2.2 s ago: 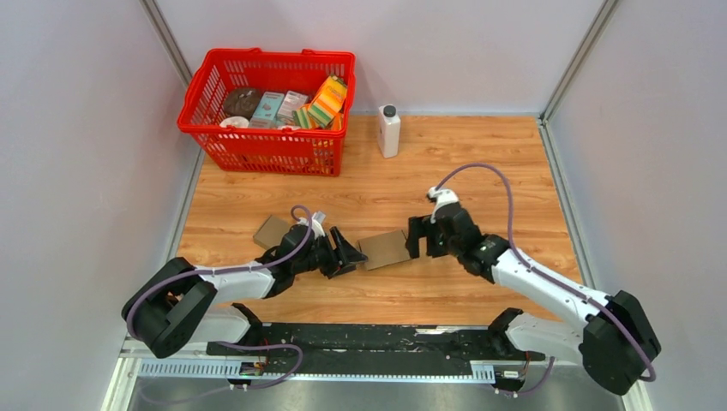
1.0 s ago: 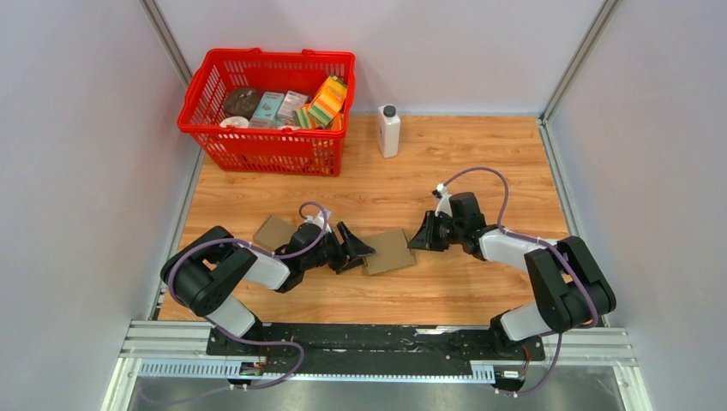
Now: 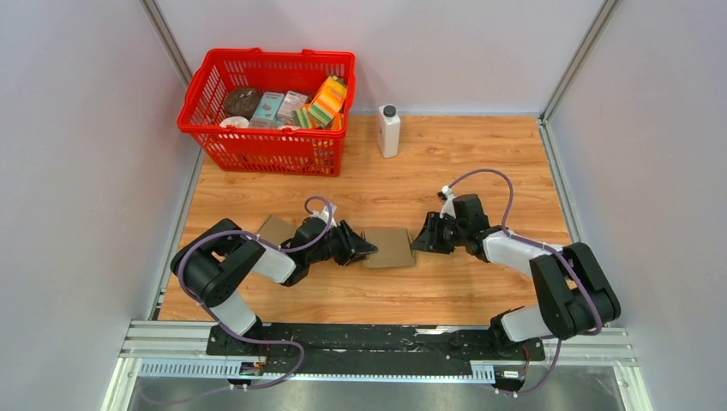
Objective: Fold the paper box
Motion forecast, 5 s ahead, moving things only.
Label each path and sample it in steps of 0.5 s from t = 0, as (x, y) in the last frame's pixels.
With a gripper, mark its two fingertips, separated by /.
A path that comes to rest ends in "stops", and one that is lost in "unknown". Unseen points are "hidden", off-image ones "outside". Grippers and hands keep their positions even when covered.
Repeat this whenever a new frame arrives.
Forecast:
brown cardboard box: (389, 248) (381, 253) (374, 259) (374, 262) (374, 264) stops
robot's left gripper: (372, 251)/(376, 247) (360, 265)/(363, 260) (359, 268)/(360, 262) (357, 265)/(359, 254) (333, 253)/(343, 248) (328, 254)/(337, 256) (341, 242)/(352, 247) (349, 243)/(354, 245) (353, 245)/(353, 245) stops
robot's right gripper: (411, 246)/(419, 247) (369, 277)/(389, 253) (377, 276)/(389, 252) (379, 268)/(385, 257) (381, 273)/(385, 265) (375, 276)/(380, 267) stops

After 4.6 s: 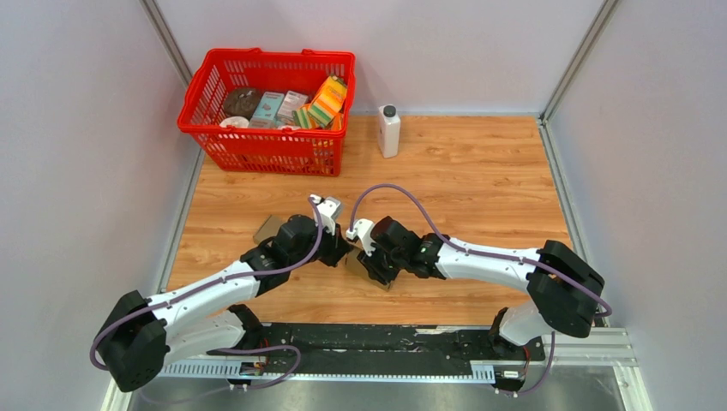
robot's right gripper: (372, 275)/(376, 268) (371, 274)/(378, 264) (377, 277)/(396, 260) (400, 271)/(407, 269) (397, 270)/(405, 268) (399, 265)/(399, 265) (398, 267)/(398, 267) (398, 266)/(398, 266) (397, 269)/(397, 269) (387, 275)/(399, 270) (377, 280)/(392, 262)

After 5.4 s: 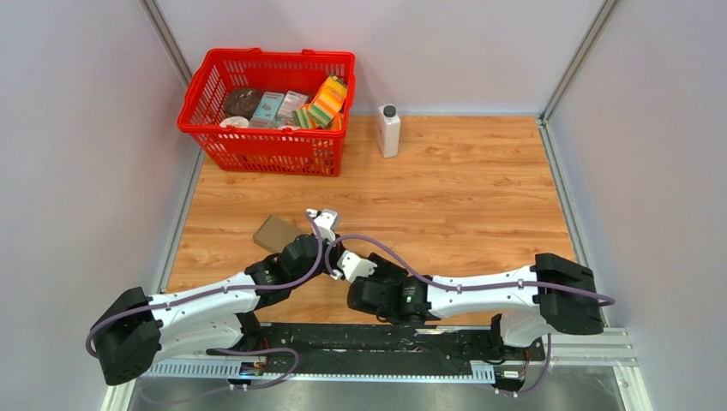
brown cardboard box: hidden (376, 269) (376, 267) (377, 267) (377, 267) (378, 266) (378, 266) (377, 267) (375, 271) (375, 278) (375, 284)
robot's left gripper: (354, 255)/(354, 255) (346, 263)/(352, 265) (329, 260)/(341, 260) (345, 250)/(359, 247) (352, 251)/(355, 251) (355, 250)/(357, 250) (356, 251)/(356, 251) (352, 254)/(357, 253) (344, 249)/(351, 248) (348, 262)/(350, 261) (318, 246)/(331, 248)
robot's right gripper: (379, 279)/(389, 264) (383, 273)/(388, 266) (383, 274)/(389, 266) (383, 272)/(389, 264) (383, 272)/(389, 264) (380, 274)/(407, 260) (397, 269)/(413, 277) (397, 274)/(399, 276) (398, 271)/(400, 272) (398, 274)/(400, 274) (406, 266)/(434, 264)

